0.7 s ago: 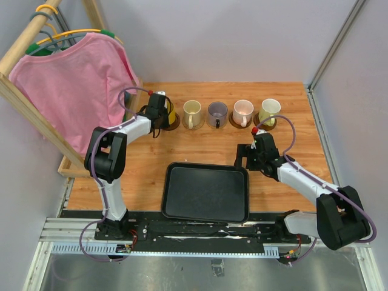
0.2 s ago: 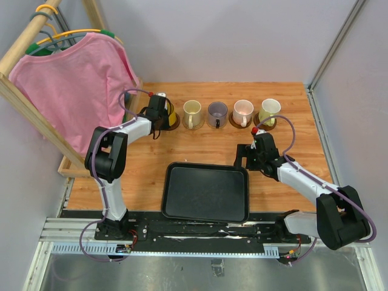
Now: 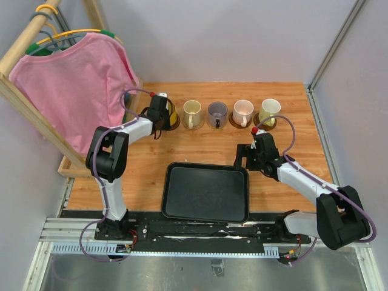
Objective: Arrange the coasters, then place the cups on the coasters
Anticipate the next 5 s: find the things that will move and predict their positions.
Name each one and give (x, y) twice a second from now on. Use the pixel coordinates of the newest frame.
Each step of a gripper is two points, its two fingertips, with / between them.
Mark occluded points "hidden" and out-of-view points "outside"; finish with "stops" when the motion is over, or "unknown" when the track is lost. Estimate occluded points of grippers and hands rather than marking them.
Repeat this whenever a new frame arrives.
robot's left gripper: (166, 126)/(168, 125) (164, 126)/(171, 126) (160, 126)/(171, 126) (158, 125)/(169, 125) (155, 127)/(168, 127) (161, 148)/(174, 149) (168, 152)/(179, 153) (171, 156)/(181, 158) (168, 157)/(179, 159) (159, 137)/(173, 137) (125, 140)/(144, 132)
robot's right gripper: (235, 164)/(254, 164) (235, 164)/(254, 164) (234, 164)/(253, 164) (234, 163)/(253, 164) (235, 163)/(254, 163) (240, 164)/(254, 165) (246, 161)/(259, 162) (247, 160)/(262, 161) (247, 160)/(262, 162) (254, 152)/(276, 155) (284, 150)/(302, 164)

